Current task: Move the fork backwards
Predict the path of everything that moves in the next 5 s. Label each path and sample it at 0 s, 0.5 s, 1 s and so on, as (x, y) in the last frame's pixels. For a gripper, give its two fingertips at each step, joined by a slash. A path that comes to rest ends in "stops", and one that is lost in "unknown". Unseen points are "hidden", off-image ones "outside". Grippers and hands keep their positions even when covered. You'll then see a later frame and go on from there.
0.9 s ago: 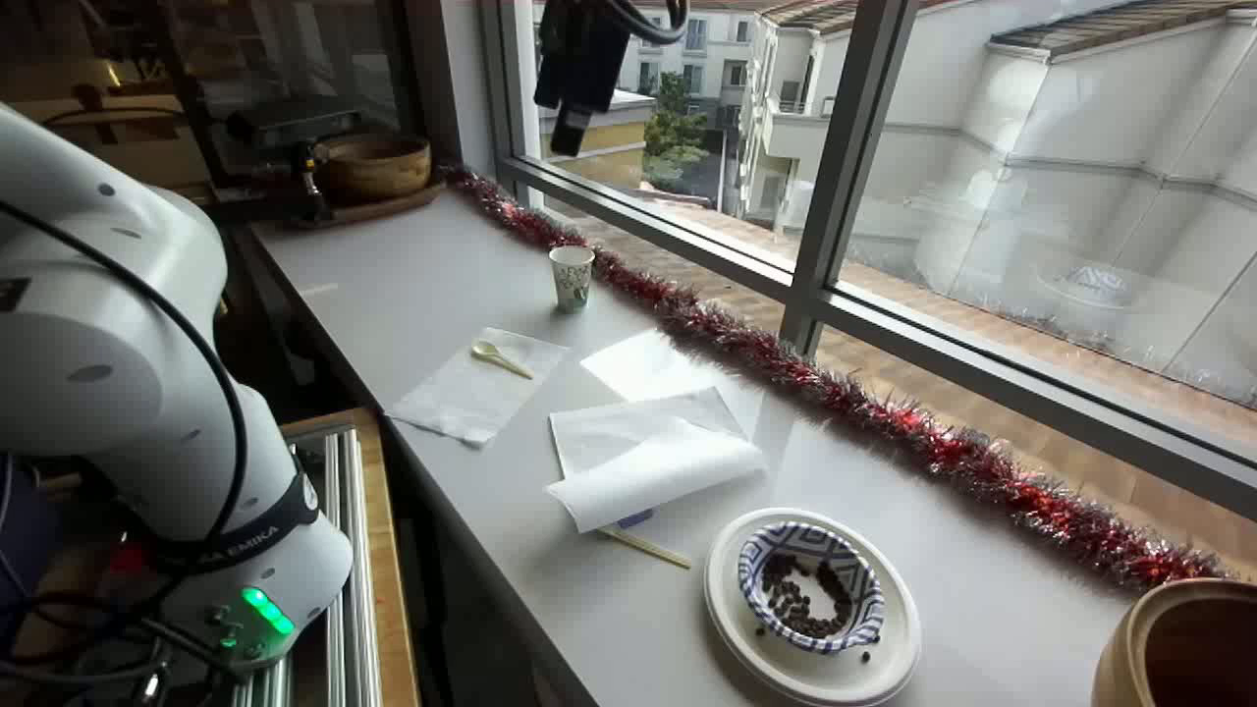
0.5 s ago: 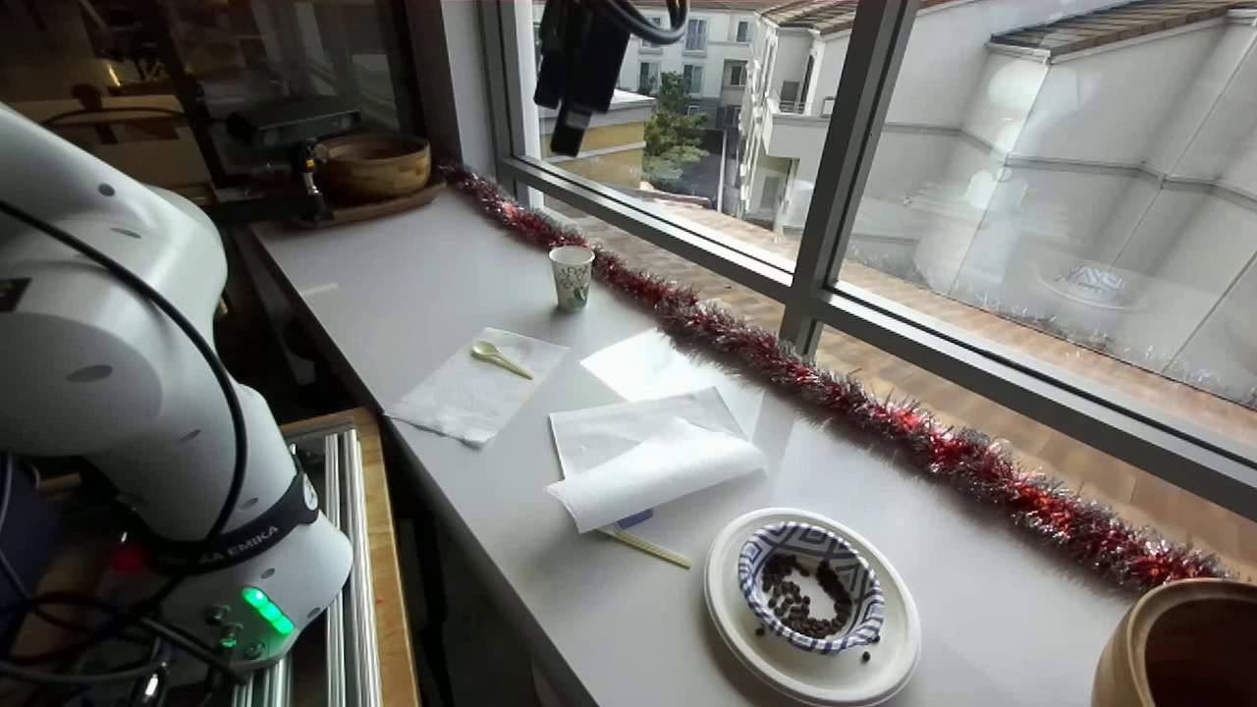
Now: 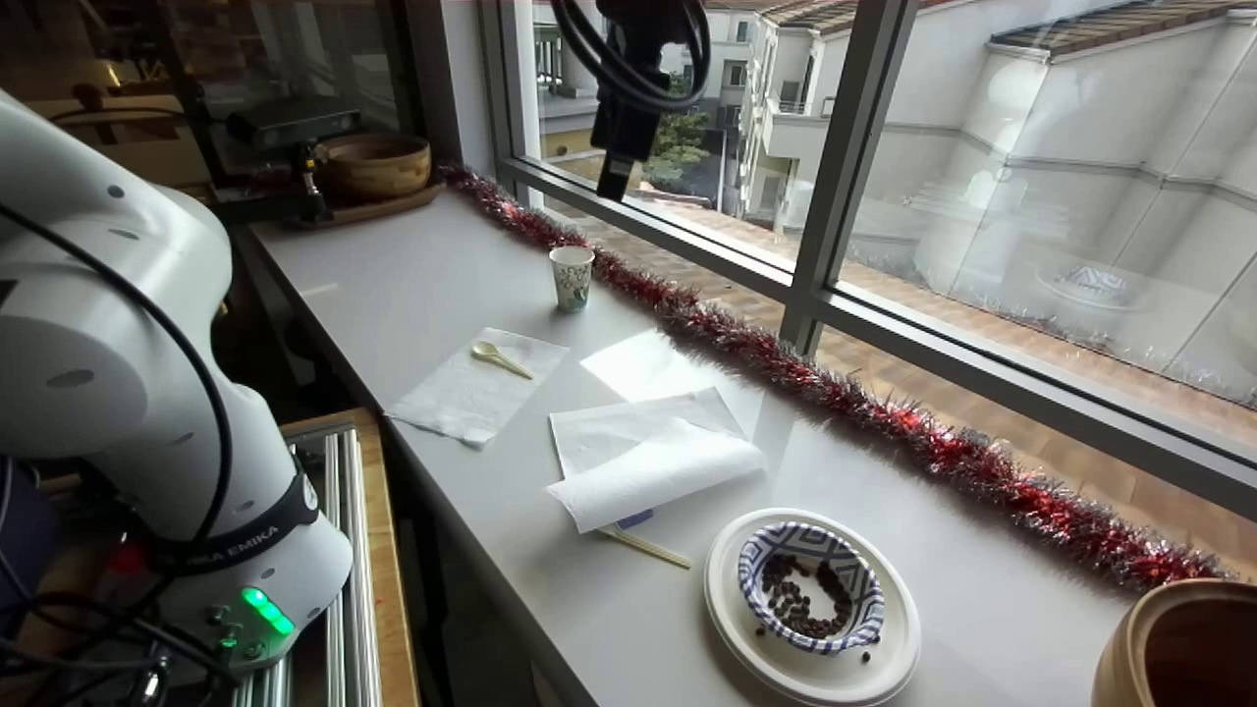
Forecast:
pale yellow plastic fork: (628, 538) (628, 538) (628, 538) (628, 538) (628, 538) (628, 538) (628, 538) (628, 538) (630, 537) (644, 524) (679, 490)
gripper: (611, 199)/(605, 155) (663, 377)/(682, 322) (663, 506)/(693, 444) (653, 552)/(682, 491) (643, 559)/(672, 500) (628, 581)/(654, 524) (636, 576)/(652, 532) (641, 554)/(646, 538) (644, 552)/(646, 545) (649, 536)/(651, 528) (692, 502)/(694, 493)

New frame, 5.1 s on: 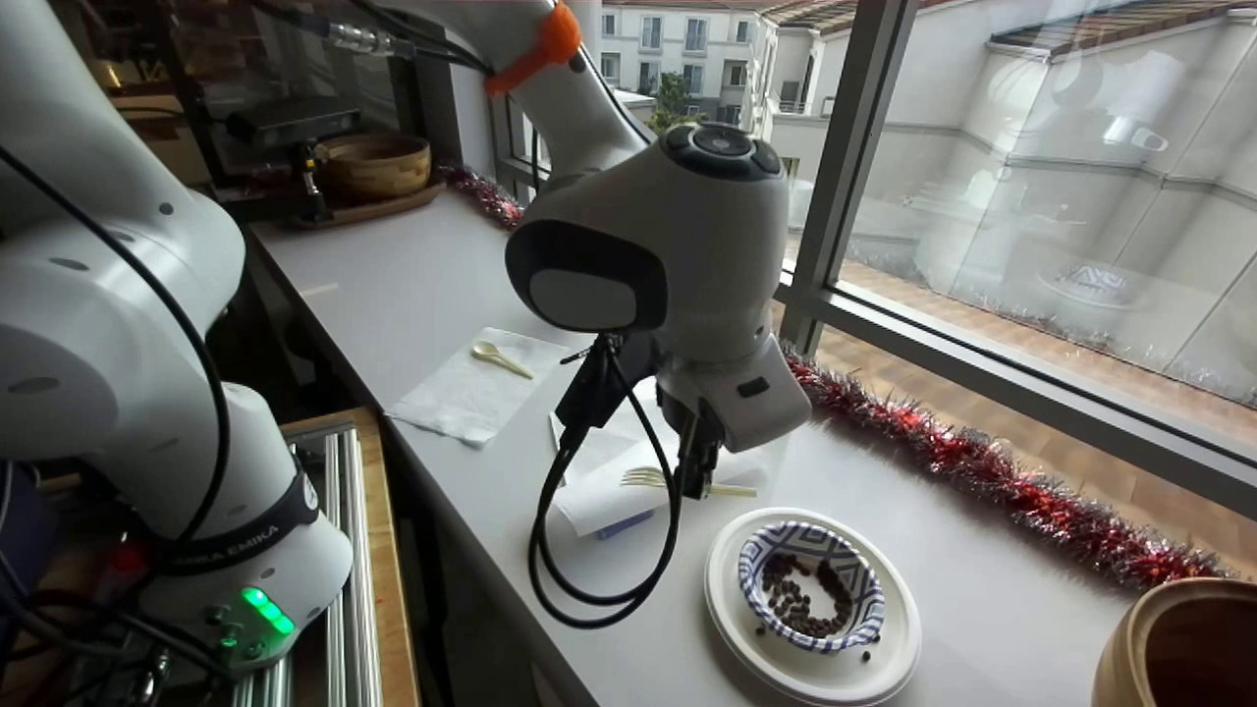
pale yellow plastic fork: (685, 483) (694, 473) (748, 455) (844, 450) (923, 487) (923, 539) (921, 556) stops
gripper: (697, 495)/(700, 486) (710, 478)/(712, 470) (734, 471)/(737, 463) (853, 444)/(859, 437) (921, 493)/(928, 487) (925, 551)/(932, 547) (925, 565)/(935, 559) (913, 542)/(944, 508) (808, 497)/(827, 442) (708, 477)/(714, 417) (701, 476)/(707, 416)

